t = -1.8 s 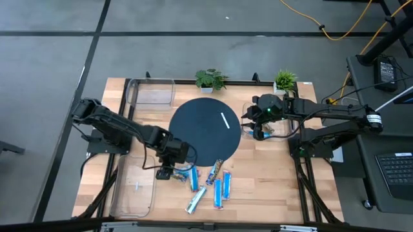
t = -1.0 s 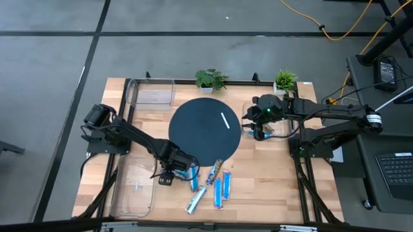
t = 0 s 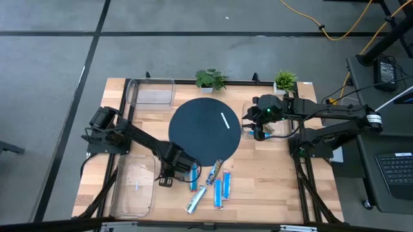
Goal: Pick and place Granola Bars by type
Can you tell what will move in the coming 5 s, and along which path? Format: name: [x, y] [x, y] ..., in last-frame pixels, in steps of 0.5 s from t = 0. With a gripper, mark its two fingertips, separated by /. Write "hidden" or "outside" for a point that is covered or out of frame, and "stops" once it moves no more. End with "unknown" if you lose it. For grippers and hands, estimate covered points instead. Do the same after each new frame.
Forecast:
brown and blue granola bar: [177, 175] [184, 153] [190, 131] [184, 98] [170, 78] [158, 73] [154, 77] [155, 86] [155, 91] [156, 95] [156, 97]
robot's left gripper: [170, 171]/[169, 174] [176, 163]/[175, 165] [191, 132]/[192, 134] [184, 108]/[184, 110] [159, 72]/[160, 73] [148, 71]/[149, 72] [147, 79]/[148, 80] [151, 90]/[152, 91] [152, 95]/[153, 96] stops
robot's right gripper: [242, 126]/[242, 119] [242, 126]/[242, 119] [244, 127]/[244, 120] [238, 123]/[238, 116] [236, 121]/[236, 114] stops

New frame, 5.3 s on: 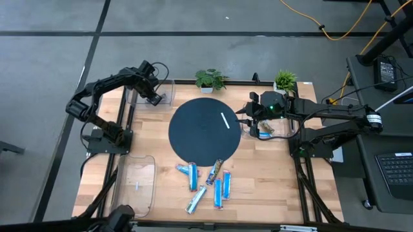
robot's left gripper: [153, 98]/[155, 100] [150, 92]/[153, 95] [159, 92]/[160, 96] [166, 101]/[166, 105] [174, 125]/[173, 130] [181, 149]/[179, 154] [185, 160]/[183, 165] [185, 164]/[184, 168] [179, 162]/[177, 169] [181, 161]/[179, 171] [181, 164]/[180, 171]

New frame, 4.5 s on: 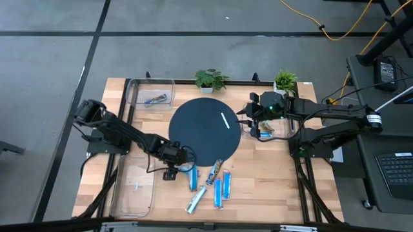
light blue granola bar: [188, 171] [187, 171] [188, 169] [190, 160] [192, 152] [186, 148] [170, 152] [155, 158] [148, 171] [141, 183] [139, 187]
robot's left gripper: [181, 161]/[179, 171] [181, 164]/[180, 171] [180, 166]/[180, 168] [183, 155]/[182, 156] [188, 139]/[188, 141] [185, 135]/[185, 137] [171, 137]/[171, 138] [149, 150]/[148, 151] [129, 175]/[128, 176] [134, 179]/[133, 180] [137, 175]/[137, 176]

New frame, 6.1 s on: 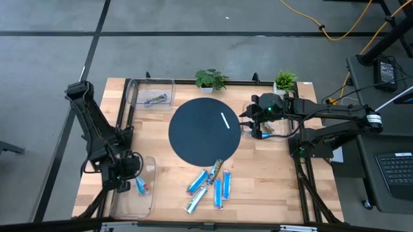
brown and blue granola bar: [214, 172] [214, 172] [214, 172] [214, 172] [214, 172] [214, 172] [214, 172] [214, 172] [214, 172] [214, 169] [213, 164]
robot's left gripper: [136, 176]/[136, 177] [137, 175]/[137, 178] [135, 179]/[135, 185] [150, 170]/[150, 175] [160, 156]/[160, 161] [160, 156]/[160, 161] [159, 157]/[160, 163] [161, 160]/[161, 166] stops
robot's right gripper: [239, 124]/[239, 117] [239, 124]/[239, 117] [239, 124]/[239, 117] [237, 135]/[235, 128] [236, 142]/[231, 132] [229, 161]/[221, 149] [224, 167]/[216, 157] [223, 169]/[216, 159] [222, 166]/[215, 157] [220, 165]/[217, 161] [224, 158]/[223, 157]

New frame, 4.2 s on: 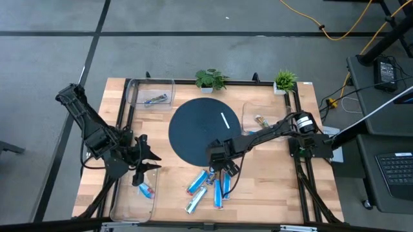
brown and blue granola bar: [214, 172] [213, 167] [212, 162] [213, 136] [216, 111] [217, 106] [217, 102] [215, 100] [211, 98] [206, 99] [205, 99]
robot's left gripper: [161, 161]/[161, 166] [161, 160]/[161, 166] [162, 159]/[161, 165] [162, 159]/[162, 165] [166, 143]/[168, 149] [179, 119]/[181, 124] [187, 109]/[189, 116] [199, 100]/[202, 113] [206, 96]/[210, 108] [205, 91]/[209, 103] [208, 98]/[208, 99]
robot's right gripper: [221, 166]/[216, 158] [219, 164]/[218, 162] [221, 151]/[220, 150] [221, 132]/[221, 131] [224, 107]/[224, 106] [223, 101]/[223, 101] [222, 98]/[222, 97] [220, 96]/[220, 95] [213, 97]/[213, 96] [210, 102]/[210, 101] [210, 103]/[210, 101]

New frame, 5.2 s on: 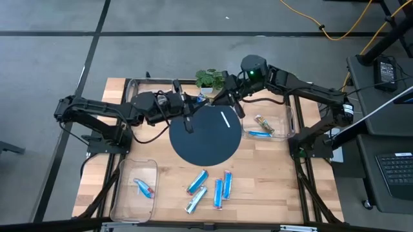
brown and blue granola bar: [205, 99] [191, 92] [172, 86] [159, 83] [147, 77] [140, 77] [141, 86] [146, 93] [150, 96] [154, 96] [157, 97]
robot's left gripper: [207, 98]/[208, 100] [191, 85]/[192, 86] [179, 85]/[179, 85] [162, 78]/[163, 79] [145, 73]/[146, 73] [147, 73]/[147, 74] [150, 81]/[150, 82] [155, 87]/[156, 88] [156, 90]/[157, 91] [154, 88]/[157, 91] [152, 81]/[155, 84]
robot's right gripper: [212, 104]/[211, 103] [233, 86]/[234, 79] [249, 91]/[250, 84] [250, 93]/[251, 85] [249, 91]/[250, 84] [249, 92]/[250, 84] [250, 93]/[251, 86] [251, 94]/[252, 87] [252, 95]/[253, 88] [252, 95]/[253, 88] [255, 116]/[253, 109]

